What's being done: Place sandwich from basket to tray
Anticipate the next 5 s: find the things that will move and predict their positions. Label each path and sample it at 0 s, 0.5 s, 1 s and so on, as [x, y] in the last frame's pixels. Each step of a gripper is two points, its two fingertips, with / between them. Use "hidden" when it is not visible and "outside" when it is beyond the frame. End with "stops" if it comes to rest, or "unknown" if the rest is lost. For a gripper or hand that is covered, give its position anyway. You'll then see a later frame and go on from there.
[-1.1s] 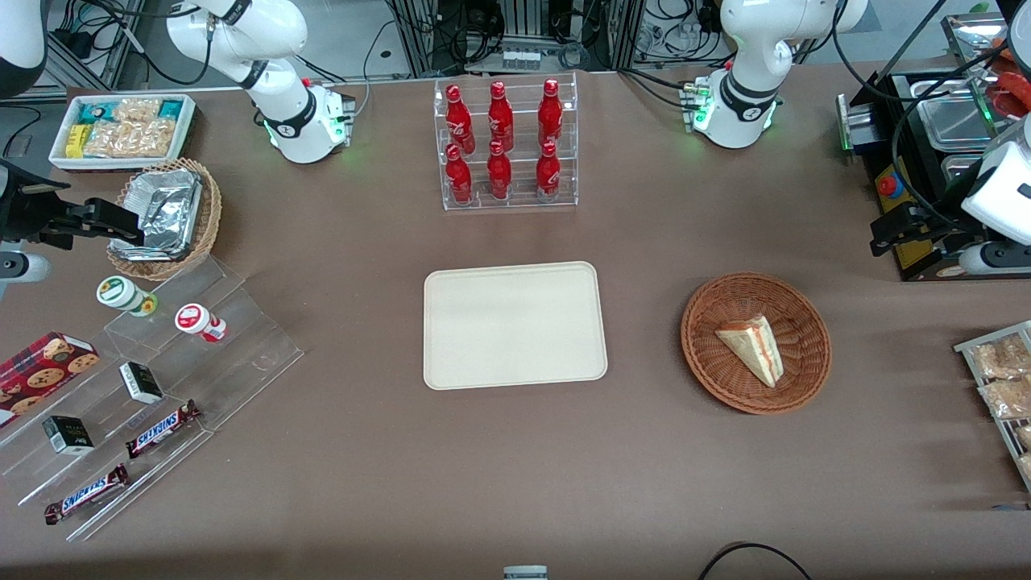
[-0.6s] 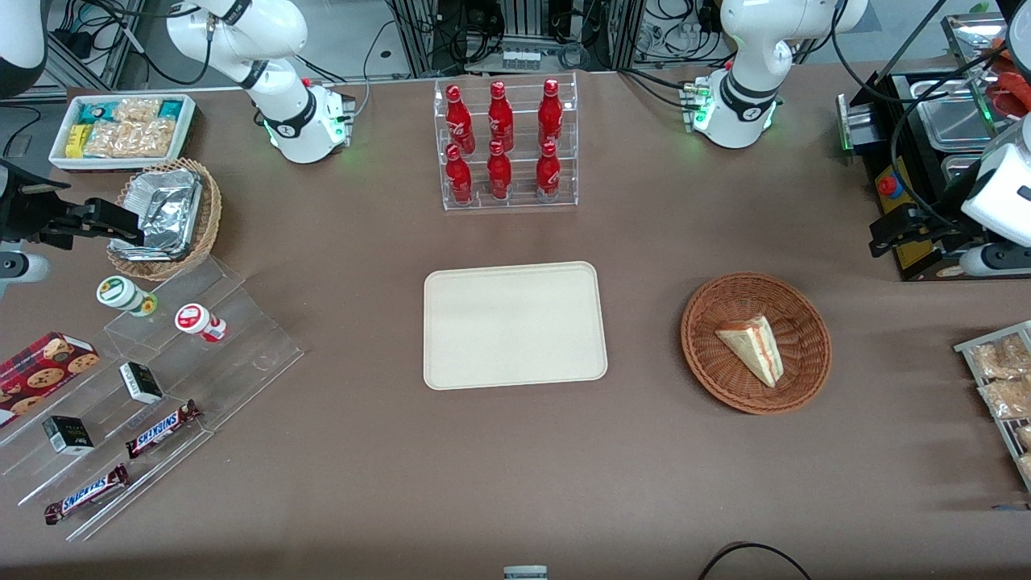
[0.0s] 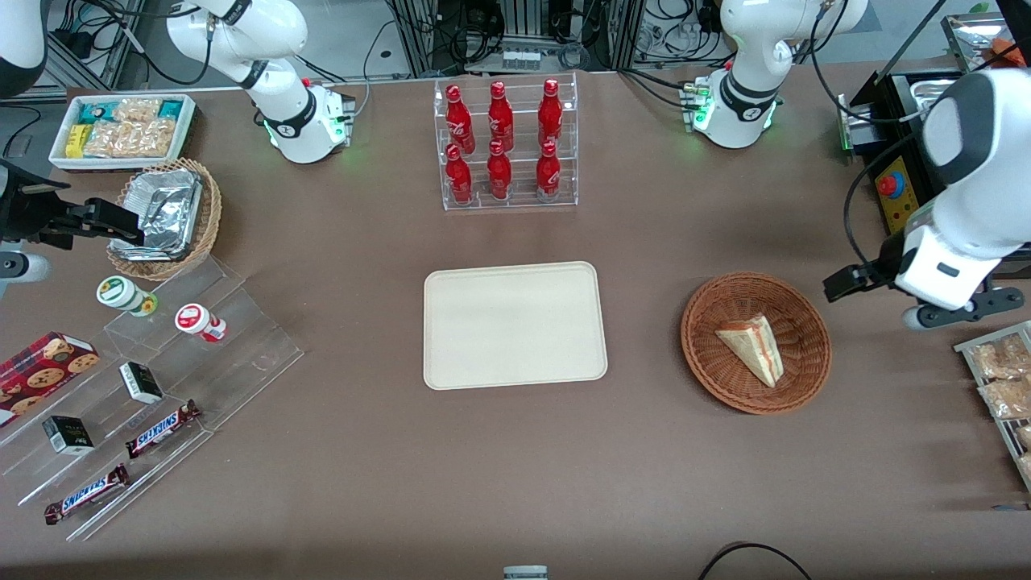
triangular sandwich: [752, 348] [752, 348] [752, 348] [752, 348] [752, 348] [752, 348] [749, 357] [719, 356] [617, 346] [549, 338] [531, 333]
gripper: [831, 296]/[885, 283] [780, 322]/[821, 299] [765, 329]/[801, 306] [748, 333]/[783, 312] [741, 342]/[775, 321] [738, 339]/[758, 328] [750, 343]/[761, 338] [715, 336]/[723, 333] [602, 321]/[610, 321] [528, 317]/[535, 317] [510, 313]/[517, 313]

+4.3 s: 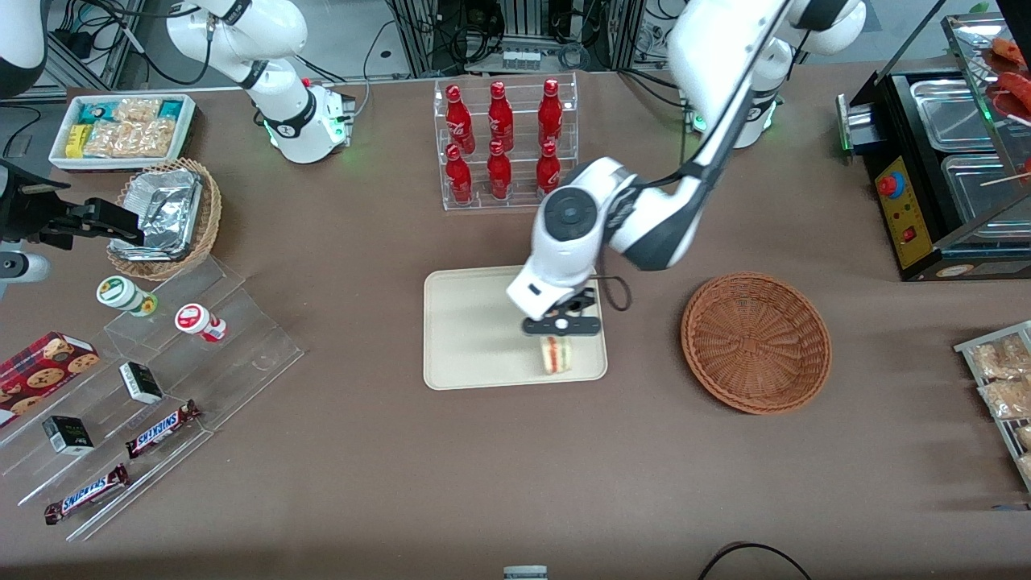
triangular sandwich: [556, 340] [539, 335] [521, 331] [507, 327] stops
gripper: [551, 314]/[558, 314] [516, 317]/[523, 318] [505, 308]/[512, 308] [504, 307]/[513, 308] [487, 311]/[527, 312] [504, 315]/[552, 312] [586, 320]/[639, 305] [693, 326]/[750, 306] [782, 302]/[842, 286] [832, 281]/[894, 272] [862, 263]/[926, 258]

